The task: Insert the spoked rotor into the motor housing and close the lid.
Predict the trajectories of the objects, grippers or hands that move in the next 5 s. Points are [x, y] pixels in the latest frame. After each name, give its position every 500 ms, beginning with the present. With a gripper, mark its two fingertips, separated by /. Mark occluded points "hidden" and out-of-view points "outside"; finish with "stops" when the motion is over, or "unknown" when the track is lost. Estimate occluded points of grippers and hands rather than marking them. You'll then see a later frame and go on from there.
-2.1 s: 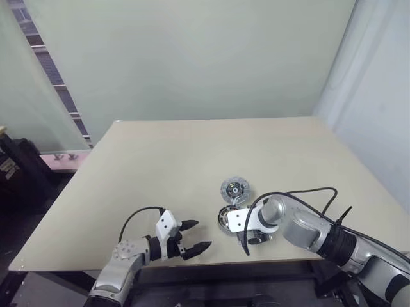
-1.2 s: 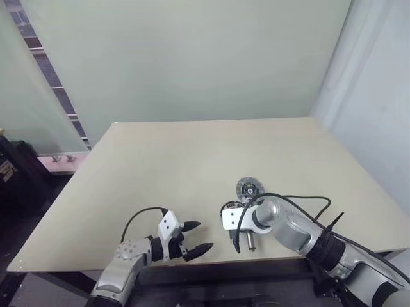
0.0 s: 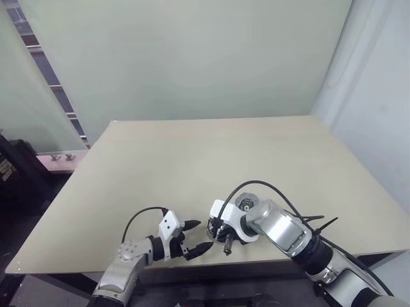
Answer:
round silver motor lid: [247, 205] [246, 207] [246, 208] [246, 208] [246, 209] [234, 213] [221, 224] [222, 225] [222, 226] stops
left gripper: [214, 242]/[202, 222] [210, 242]/[197, 222] [209, 240]/[197, 221] [207, 238]/[196, 221] [204, 232]/[196, 221] [199, 228]/[198, 226] [199, 227]/[197, 225] [198, 226]/[197, 224] [198, 226]/[197, 224] [199, 225]/[198, 223] [201, 223]/[200, 221]
right gripper: [221, 230]/[224, 224] [215, 242]/[224, 221] [233, 228]/[240, 211] [252, 214]/[255, 201] [263, 206]/[263, 195] [231, 215]/[240, 204] [219, 225]/[229, 211] [220, 228]/[229, 206] [217, 235]/[223, 213] stops

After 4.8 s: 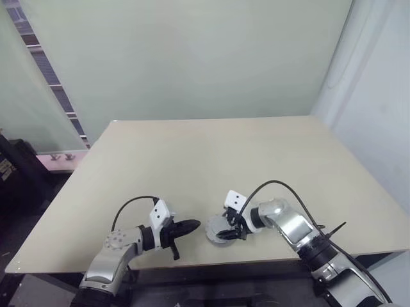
left gripper: [201, 223]/[200, 221] [201, 223]/[200, 221] [201, 222]/[199, 220] [201, 221]/[199, 219] [204, 221]/[202, 219] [209, 227]/[207, 225] [212, 230]/[210, 228] stops
right gripper: [216, 235]/[222, 215] [214, 233]/[223, 215] [213, 232]/[223, 215] [213, 233]/[223, 215] [215, 235]/[223, 215] [216, 235]/[225, 215] [217, 234]/[227, 215] [218, 234]/[229, 214] [225, 227]/[235, 219] [234, 220]/[242, 227] [229, 221]/[242, 233]

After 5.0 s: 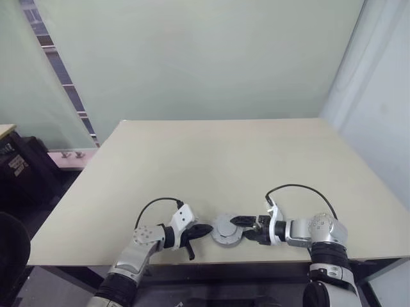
silver motor housing: [227, 232] [225, 230] [224, 228] [222, 228] [220, 228] [216, 216] [213, 205] [209, 203] [208, 204] [205, 203] [192, 199]
round silver motor lid: [227, 228] [224, 226] [222, 224] [220, 224] [218, 224] [215, 212] [211, 201] [208, 200] [207, 201] [205, 200] [191, 197]
left gripper: [213, 228]/[212, 226] [212, 228]/[210, 226] [212, 226]/[210, 224] [210, 226]/[197, 210] [192, 209]/[193, 205] [190, 211]/[191, 202] [195, 214]/[195, 200] [201, 216]/[201, 197] [204, 213]/[206, 196] [204, 210]/[206, 195] [191, 204]/[193, 191]
right gripper: [229, 221]/[242, 233] [233, 222]/[238, 230] [233, 219]/[237, 228] [229, 220]/[234, 228] [229, 220]/[233, 228] [226, 209]/[230, 216] [225, 198]/[227, 206] [220, 197]/[224, 205] [220, 198]/[223, 205] [217, 196]/[220, 203] [216, 197]/[219, 201]

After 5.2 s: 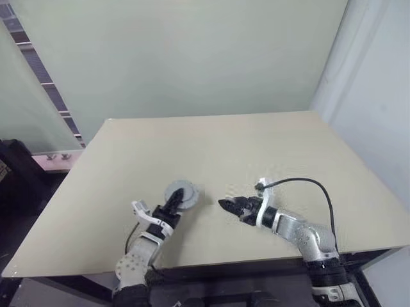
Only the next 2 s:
silver motor housing: [182, 196] [161, 191] [158, 196] [150, 203] [152, 201]
round silver motor lid: [181, 194] [160, 189] [157, 194] [149, 200] [152, 199]
left gripper: [181, 201]/[183, 188] [165, 196]/[167, 185] [163, 197]/[165, 186] [153, 201]/[152, 187] [178, 190]/[155, 183]
right gripper: [218, 201]/[222, 204] [210, 216]/[225, 197] [209, 217]/[224, 198] [211, 218]/[226, 200] [224, 207]/[240, 191]

